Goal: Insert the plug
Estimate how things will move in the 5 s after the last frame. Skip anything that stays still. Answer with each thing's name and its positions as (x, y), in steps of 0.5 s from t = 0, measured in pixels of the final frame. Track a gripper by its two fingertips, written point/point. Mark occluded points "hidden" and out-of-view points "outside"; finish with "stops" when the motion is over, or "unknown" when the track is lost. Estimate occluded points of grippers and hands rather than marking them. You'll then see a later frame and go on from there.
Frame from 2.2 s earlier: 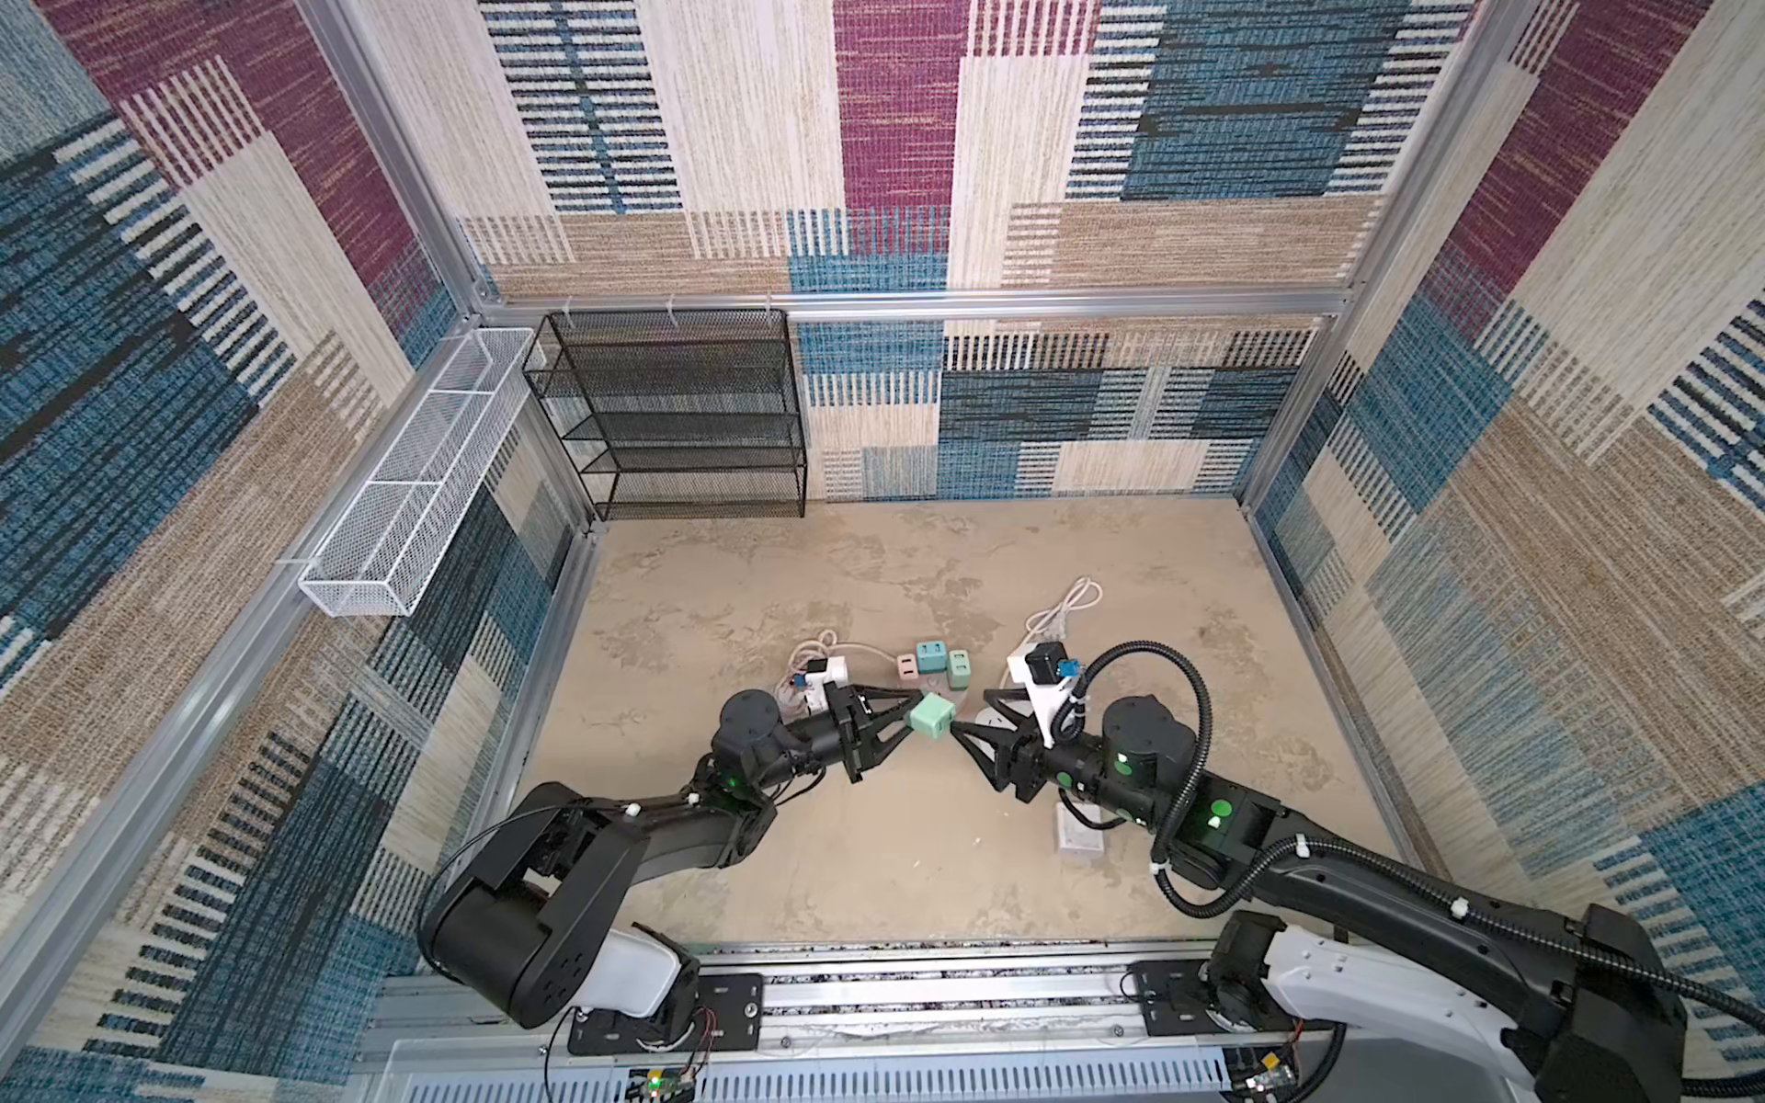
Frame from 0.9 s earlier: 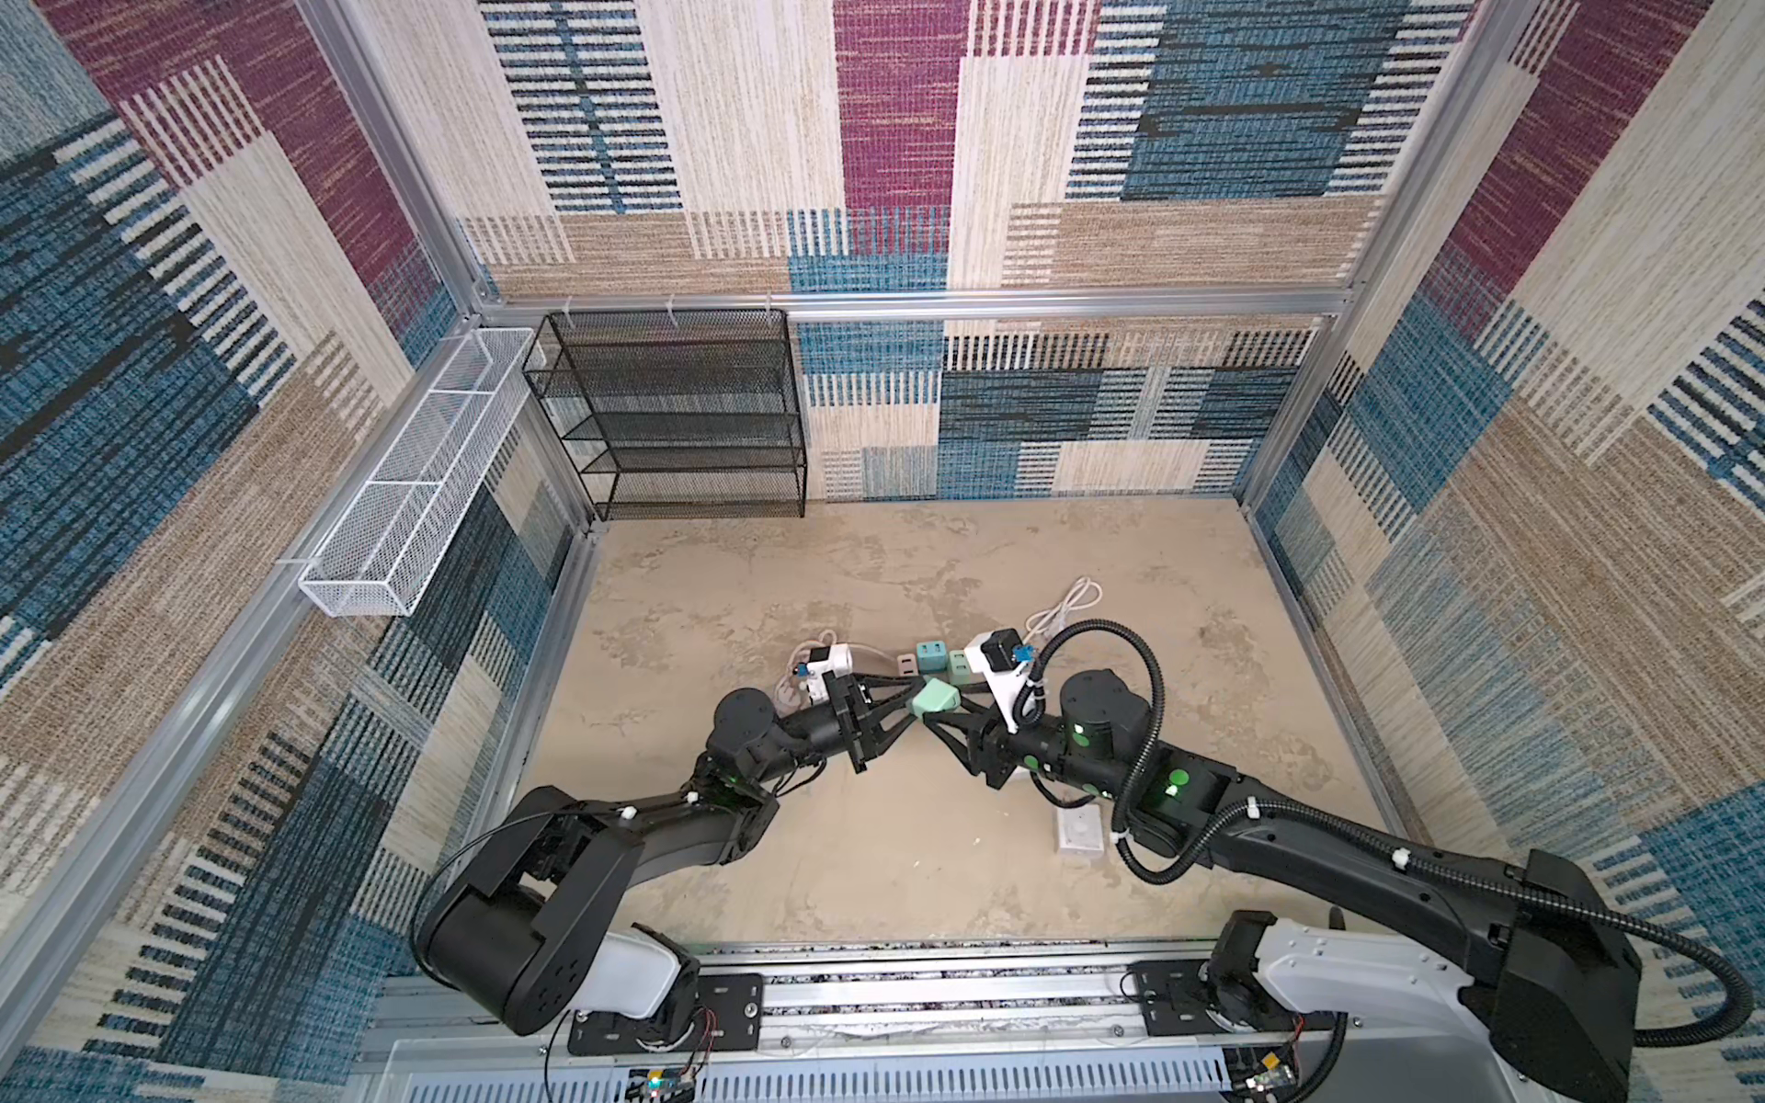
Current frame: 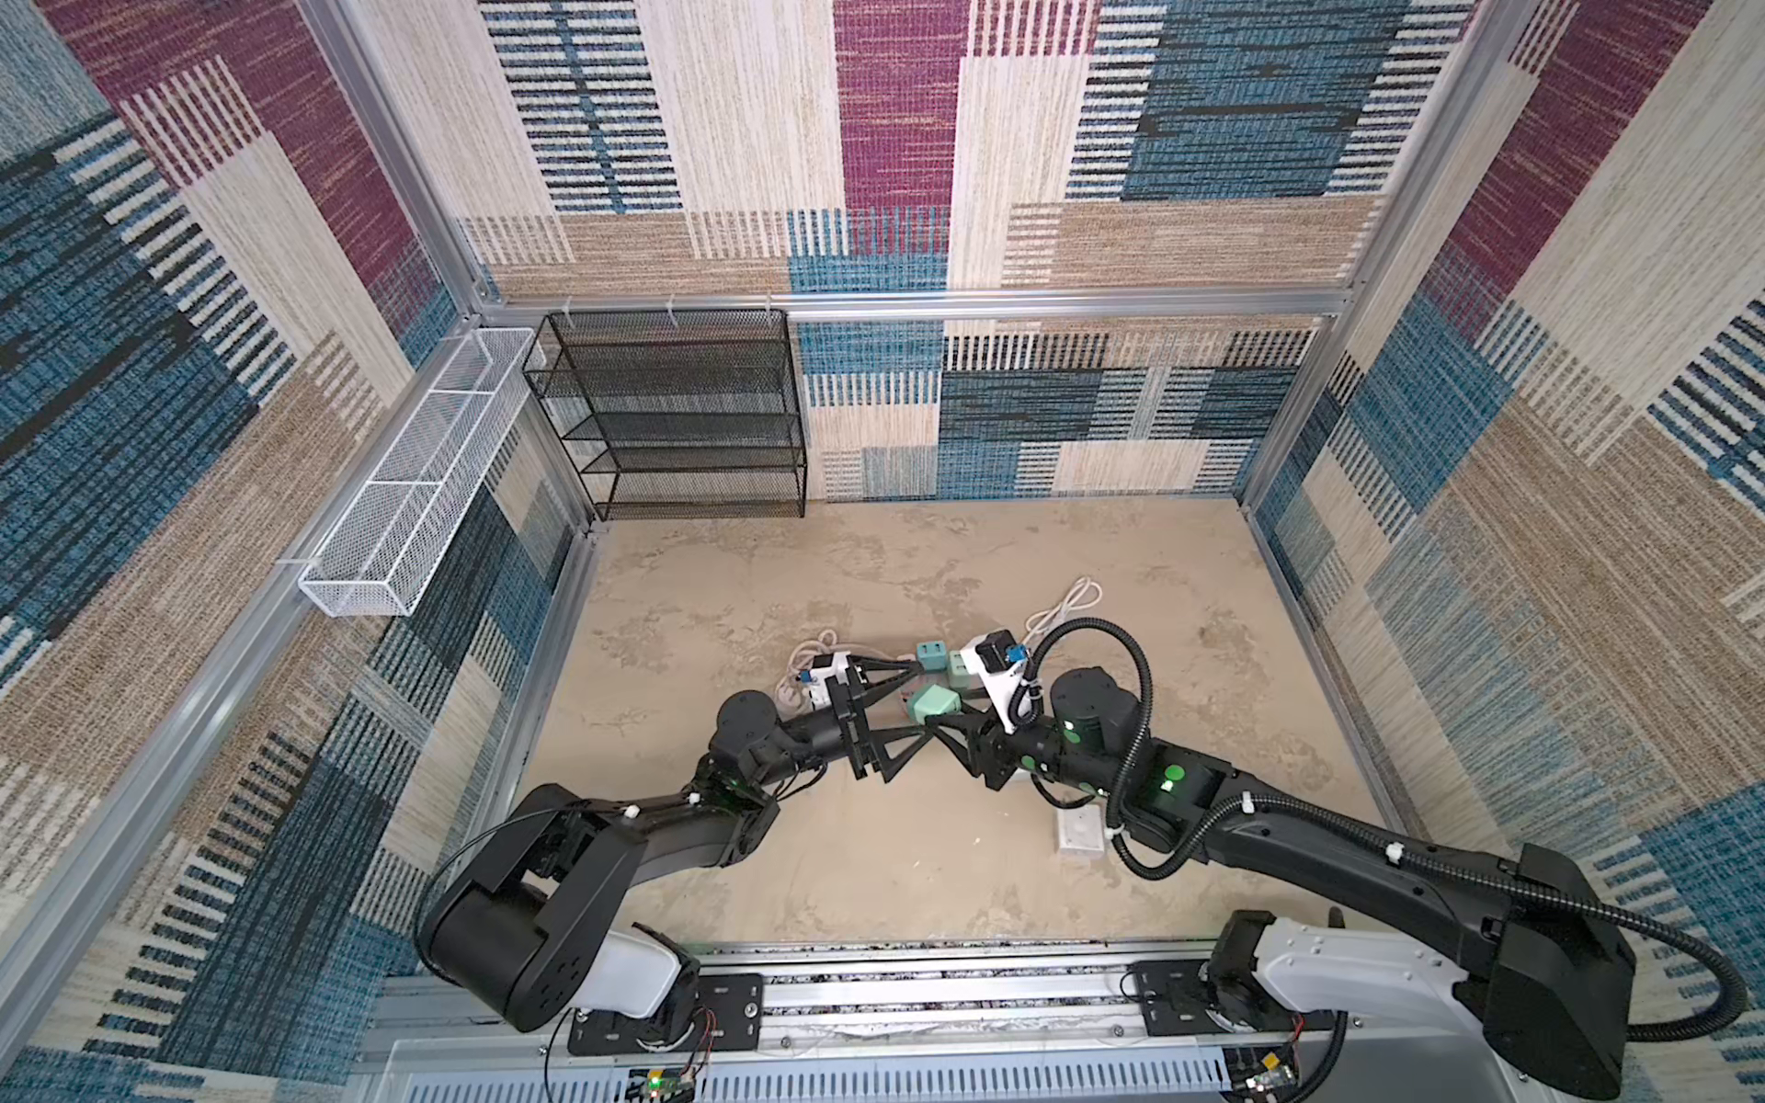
green plug adapter: (935, 706) (952, 692) hidden hidden hidden hidden hidden hidden hidden hidden (990, 717)
robot's left gripper: (931, 727)/(920, 667) (863, 695)/(891, 651) (777, 736)/(839, 709) (775, 744)/(841, 724) (776, 748)/(841, 733) stops
robot's right gripper: (927, 722)/(947, 702) (943, 703)/(969, 692) (964, 692)/(992, 686) (990, 660)/(1021, 656) (983, 694)/(1012, 688) (991, 713)/(1019, 706) stops

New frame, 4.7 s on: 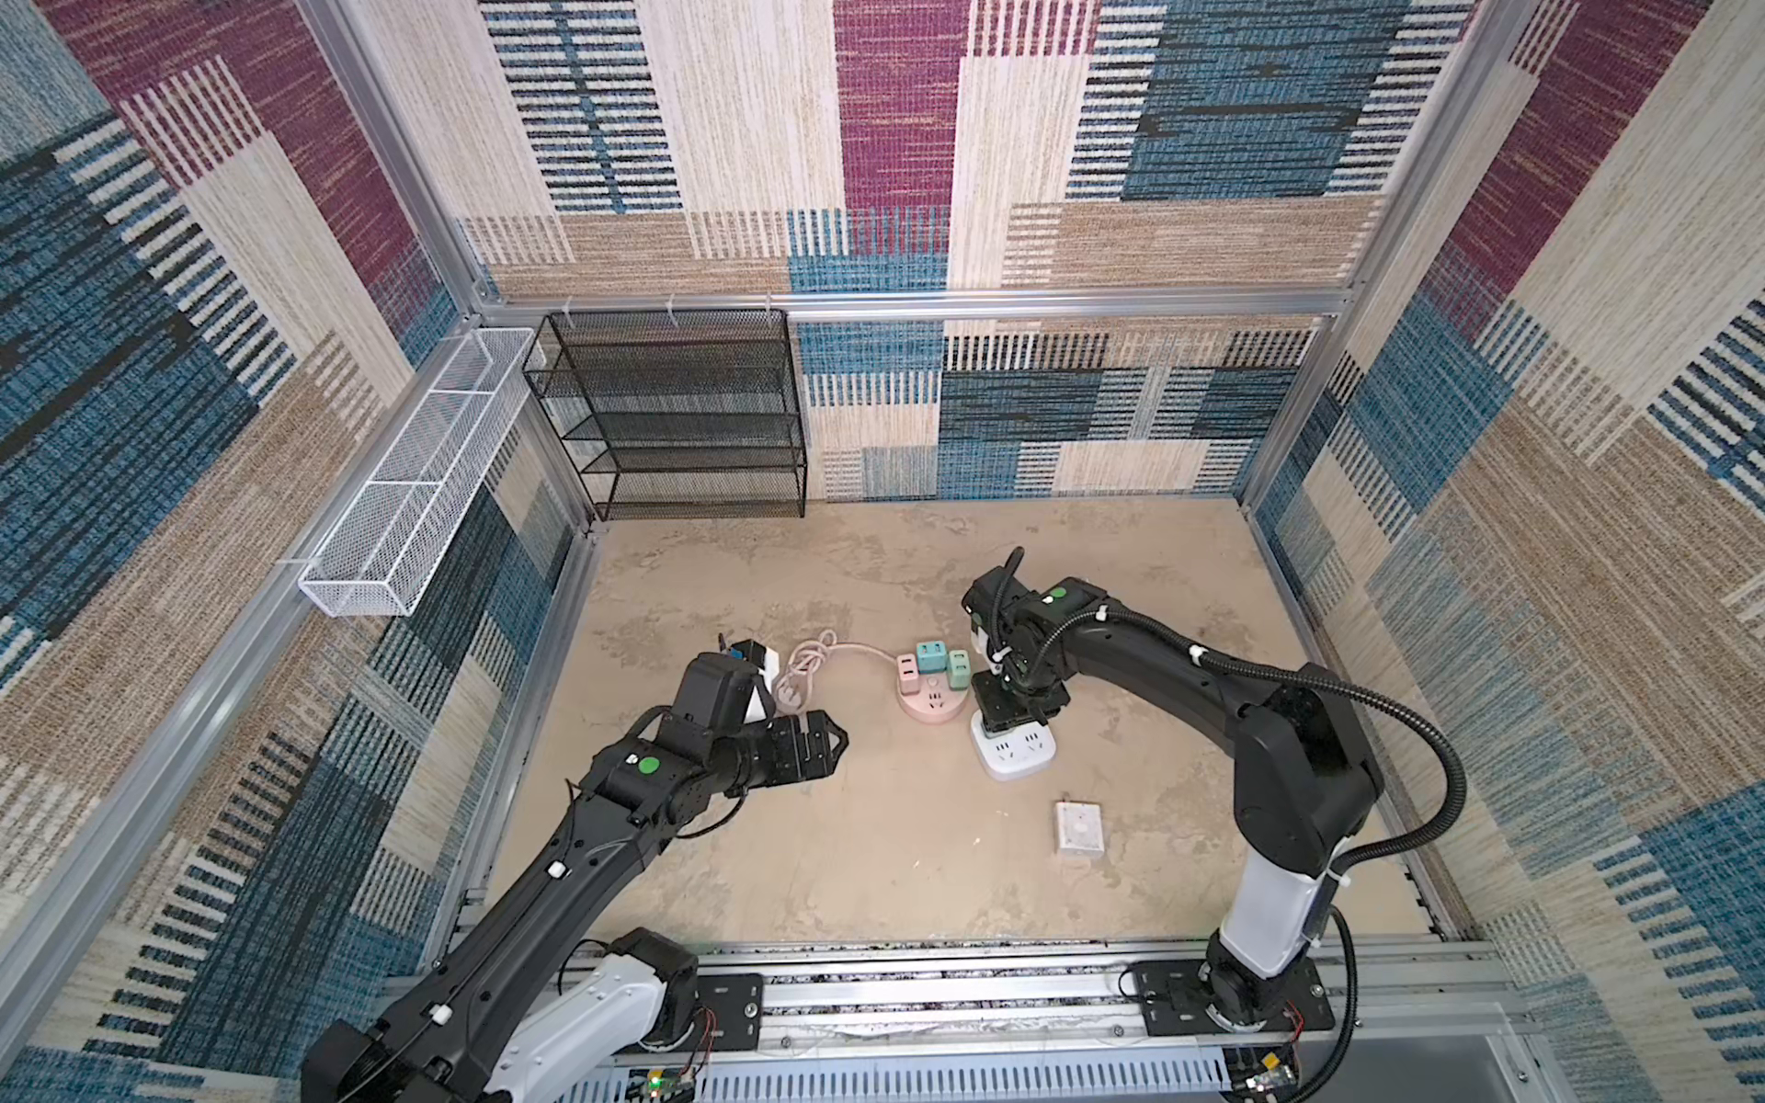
green plug adapter: hidden (990, 717) (987, 715) (985, 714) (1001, 703) (1006, 691) stops
white square power strip: (1012, 739) (1007, 733) (1003, 732) (1001, 731) (1018, 720) (1023, 708) stops
robot's right gripper: (987, 728)/(1015, 720) (982, 723)/(1010, 715) (973, 719)/(1001, 711) (973, 726)/(1000, 718) (991, 713)/(1019, 708) (995, 696)/(1023, 690) (995, 693)/(1022, 688) (995, 692)/(1022, 687) (996, 695)/(1029, 689) (999, 686)/(1036, 680) (1049, 697)/(1095, 697)

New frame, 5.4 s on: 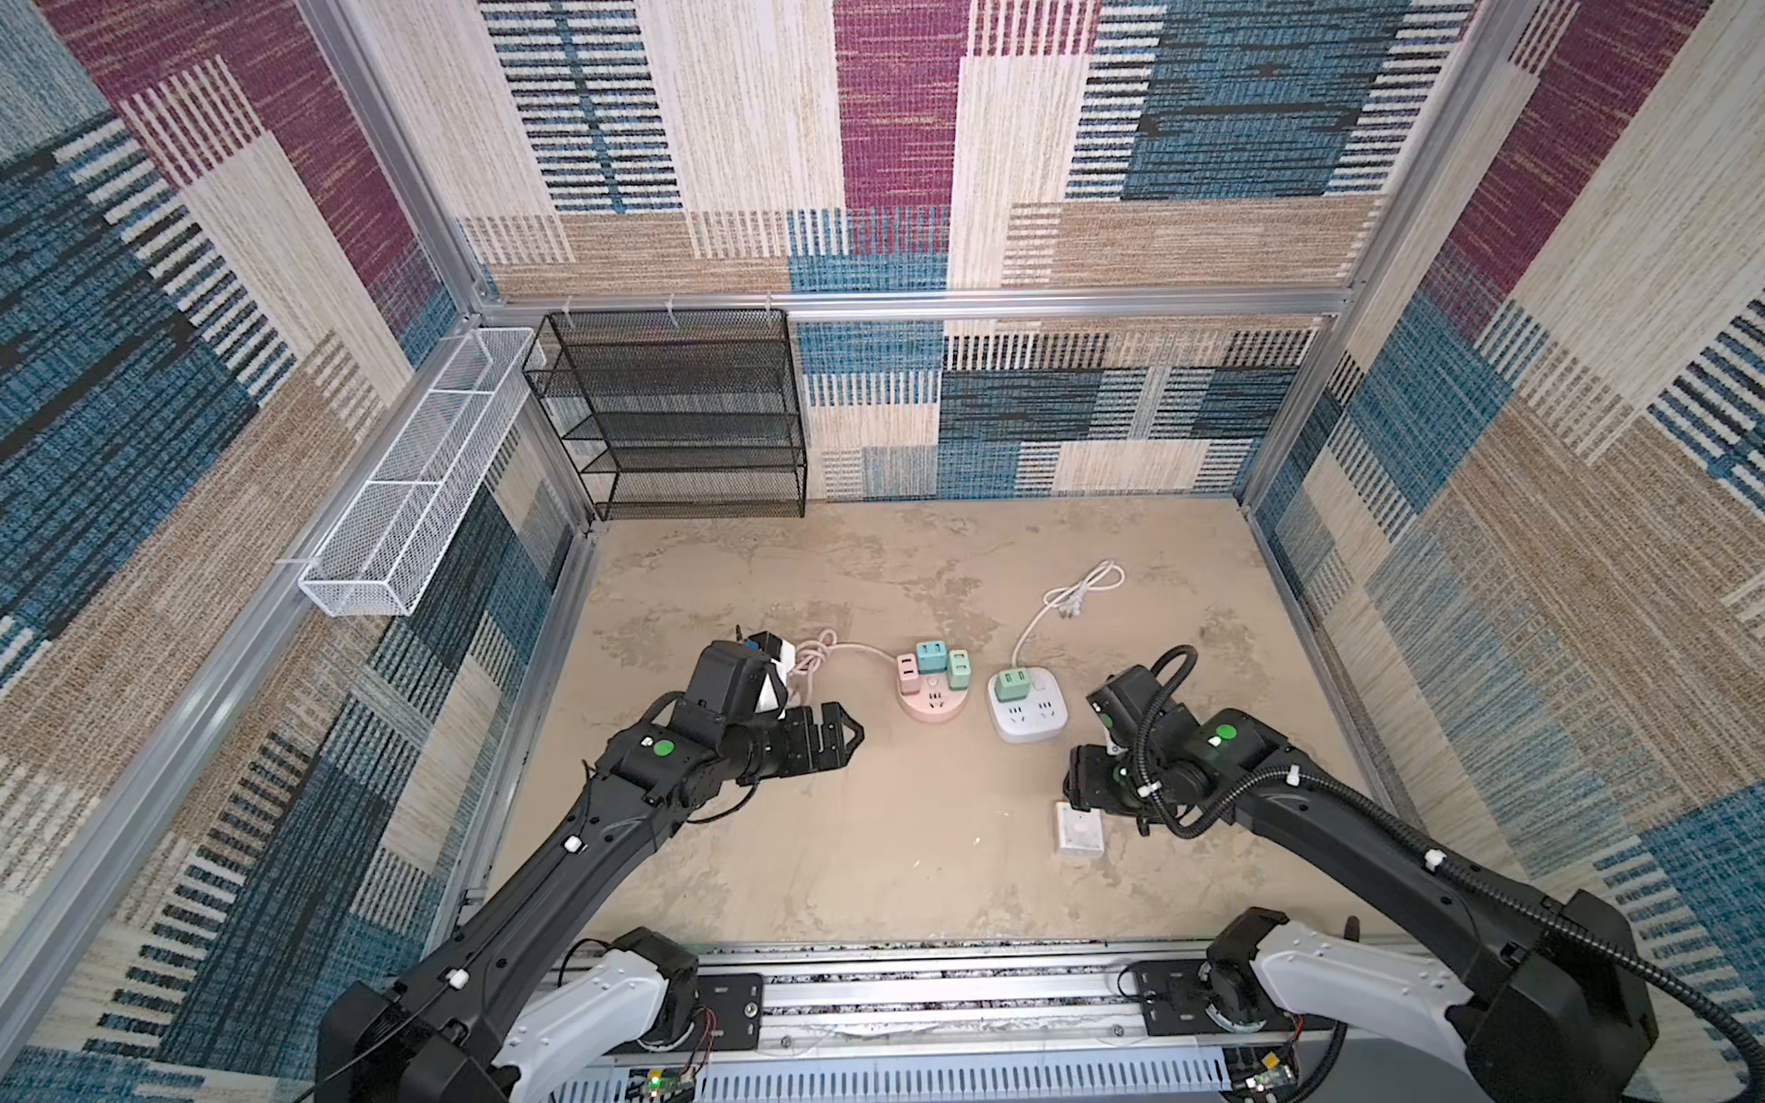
white plug adapter: (1078, 827) hidden hidden hidden (999, 787) (963, 769) (940, 769) (922, 765) hidden hidden hidden
robot's left gripper: (797, 747)/(862, 734) (803, 745)/(866, 732) (802, 749)/(865, 737) (801, 750)/(864, 738) (802, 750)/(864, 738) (803, 749)/(864, 738) (834, 755)/(886, 746) (870, 754)/(913, 741) (889, 753)/(920, 741) (904, 749)/(923, 741) (910, 747)/(927, 740)
robot's right gripper: (1065, 789)/(1112, 795) (1053, 839)/(1103, 847) (1052, 836)/(1101, 842) (1053, 838)/(1095, 842) (975, 808)/(1013, 791) (951, 792)/(985, 762) (927, 798)/(957, 774) (903, 802)/(933, 782) (891, 783)/(922, 766) (898, 775)/(931, 759) (902, 774)/(935, 757)

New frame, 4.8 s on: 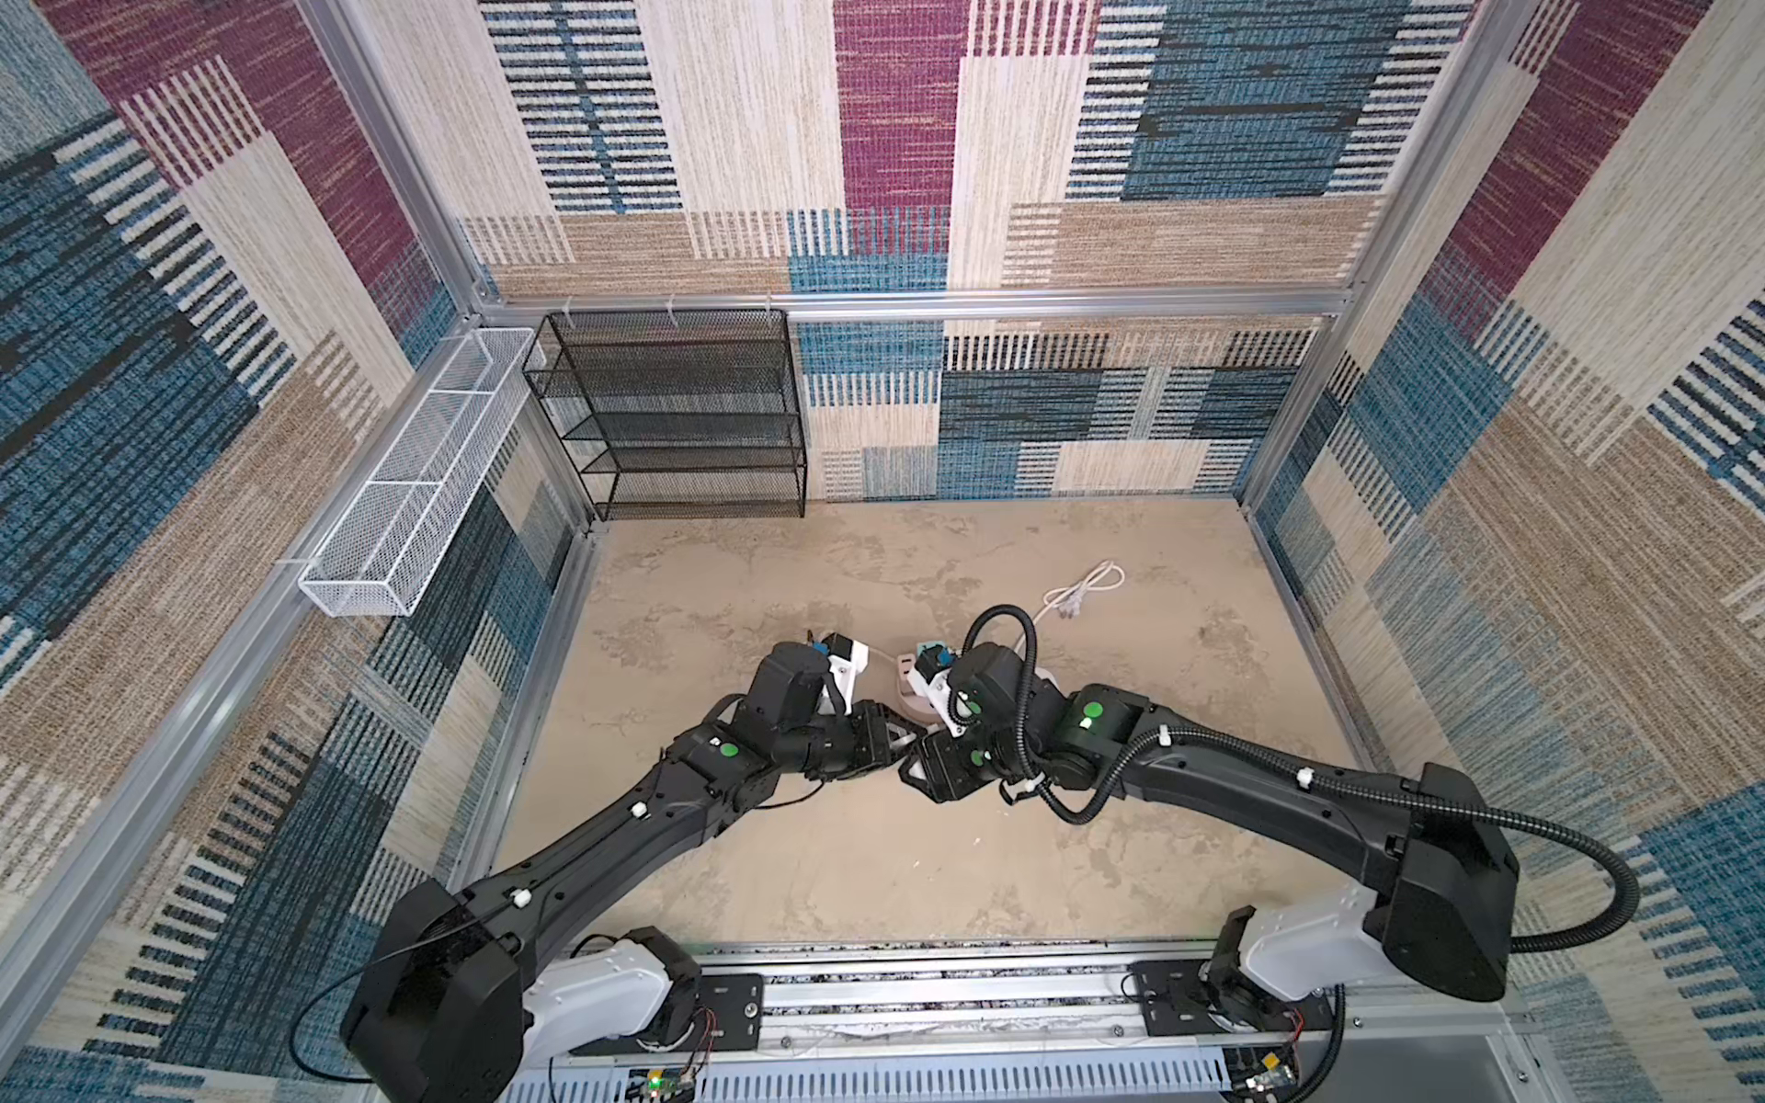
white plug adapter: hidden hidden (917, 708) (929, 705) (929, 714) (927, 720) (933, 715) (944, 704) (955, 692) hidden hidden
robot's left gripper: (910, 746)/(927, 740) (909, 736)/(927, 728) (904, 704)/(917, 686) (919, 705)/(930, 684) (917, 714)/(928, 693) (919, 717)/(930, 696) (919, 731)/(931, 708) (907, 713)/(935, 664) (836, 674)/(873, 639) (807, 713)/(862, 710) (839, 721)/(892, 735)
robot's right gripper: (900, 773)/(934, 757) (901, 757)/(957, 717) (924, 771)/(982, 710) (935, 764)/(977, 713) (933, 750)/(971, 699) (920, 749)/(950, 702) (928, 744)/(941, 720) (935, 719)/(952, 695) (950, 710)/(969, 694) (987, 665)/(1009, 658) (1035, 666)/(1059, 662)

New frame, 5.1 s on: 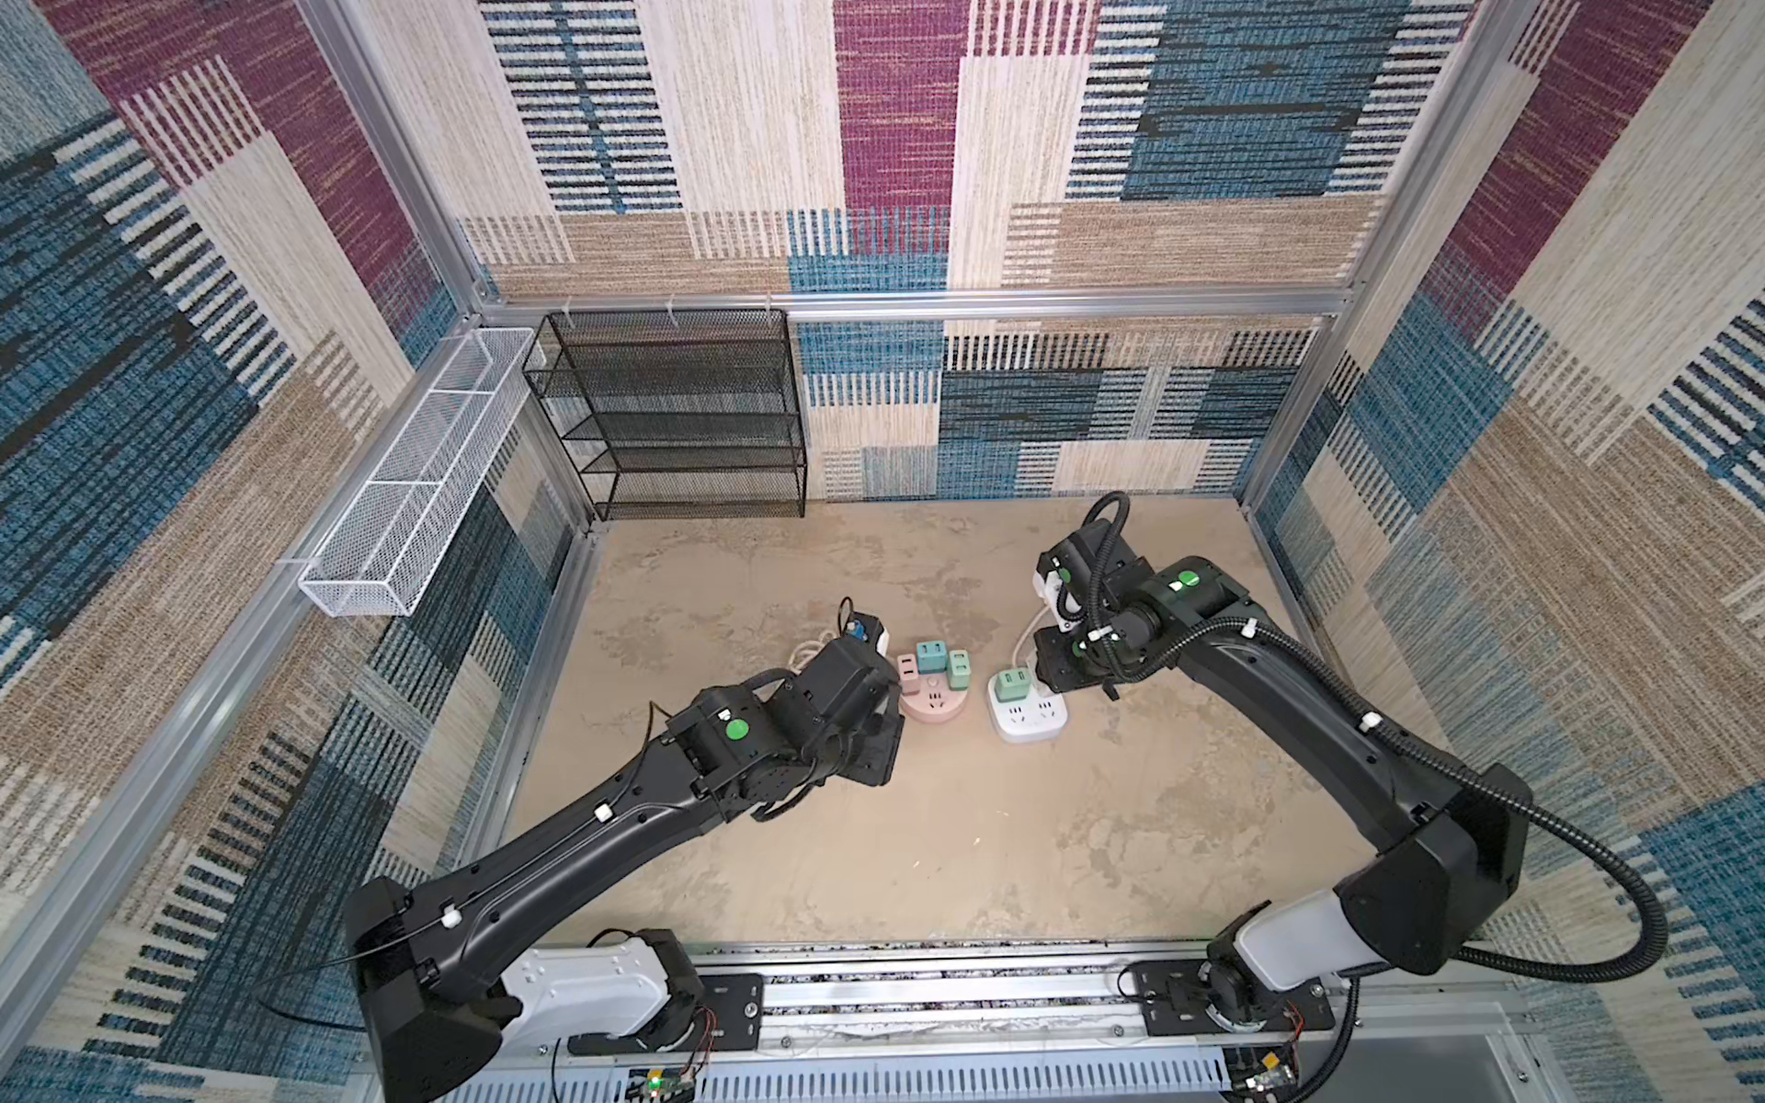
robot's right gripper: (1040, 674)/(1063, 669) (1055, 679)/(1078, 675) (1054, 694)/(1078, 691) (1046, 703)/(1069, 700) stops

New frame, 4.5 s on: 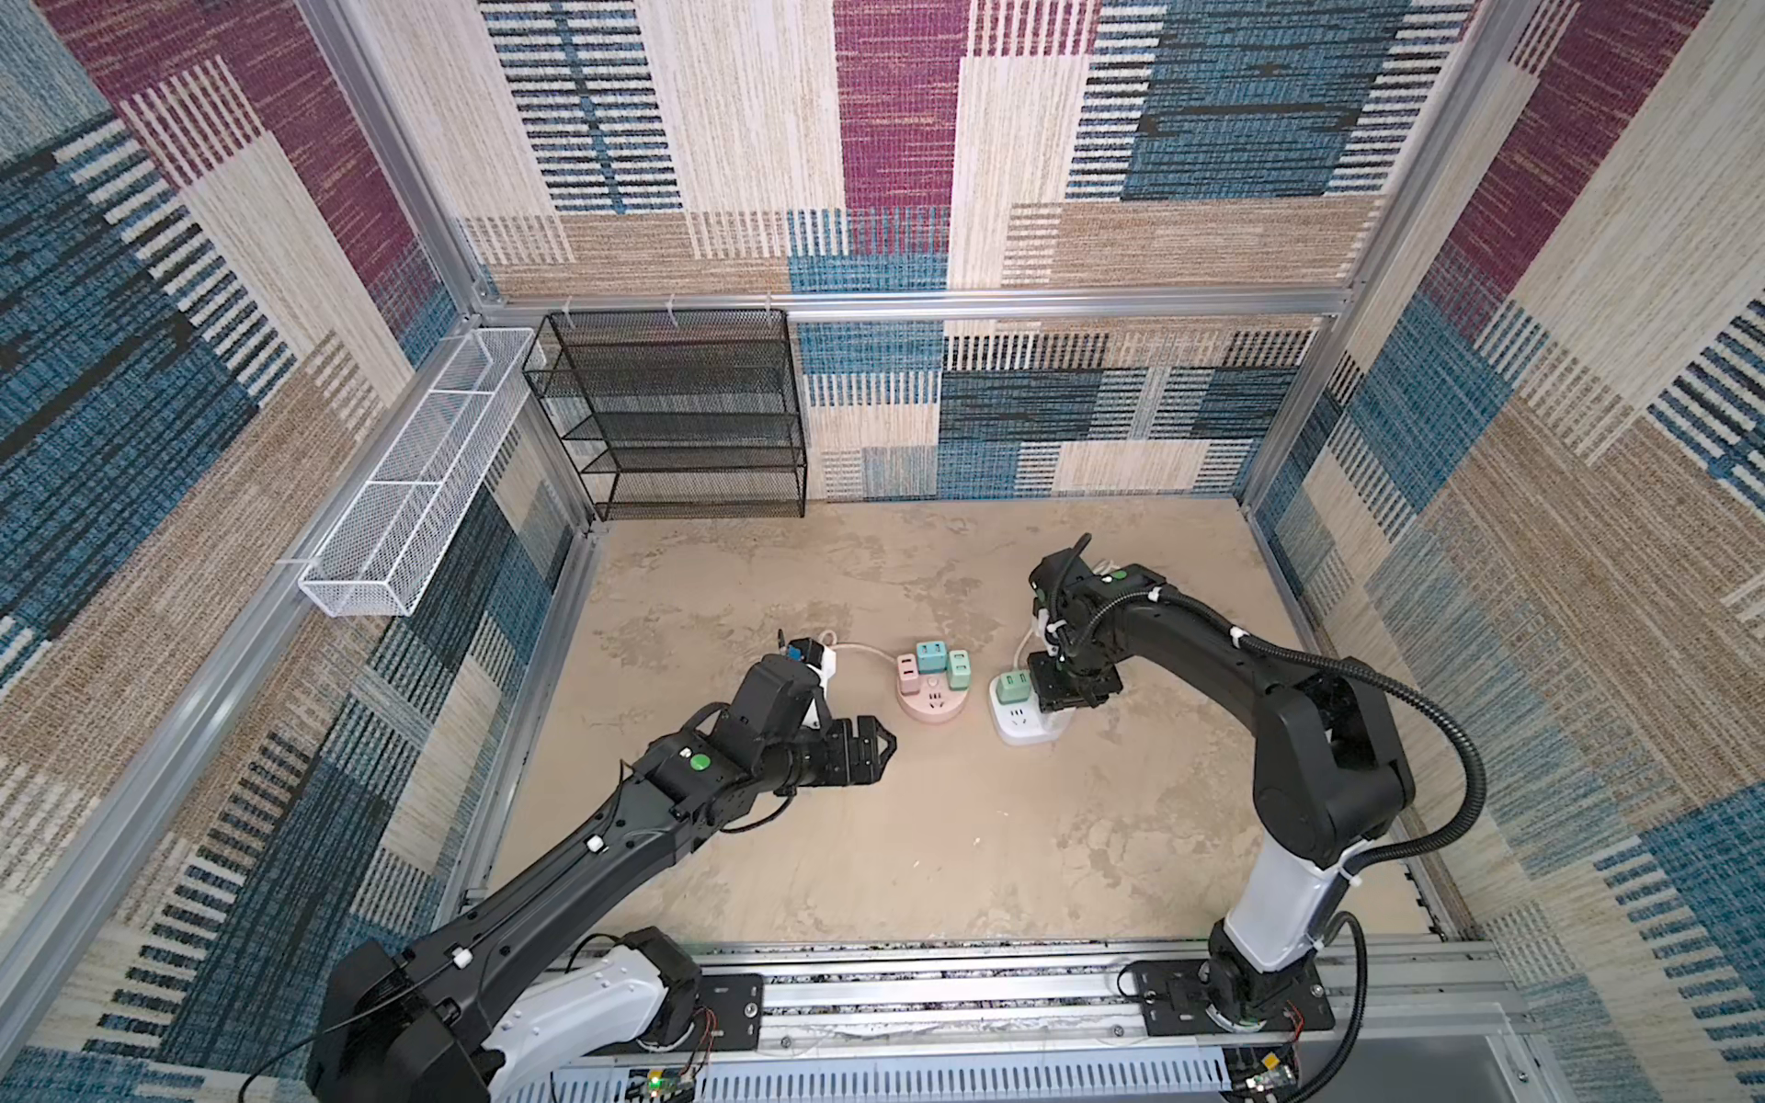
robot's left gripper: (833, 747)/(894, 743) (835, 745)/(896, 741) (837, 741)/(899, 738) (831, 733)/(898, 730) (797, 697)/(873, 693) (765, 690)/(841, 686) (711, 642)/(791, 639) (635, 682)/(710, 669) (642, 676)/(714, 664) stops
robot's right gripper: (1042, 710)/(1064, 706) (1042, 714)/(1064, 711) (1032, 716)/(1055, 713) (1008, 700)/(1055, 696) (1022, 667)/(1087, 664) (1036, 632)/(1105, 631) (1041, 627)/(1109, 623) (1033, 640)/(1098, 632) (1045, 632)/(1115, 620) (1116, 635)/(1193, 638) (1146, 643)/(1218, 648)

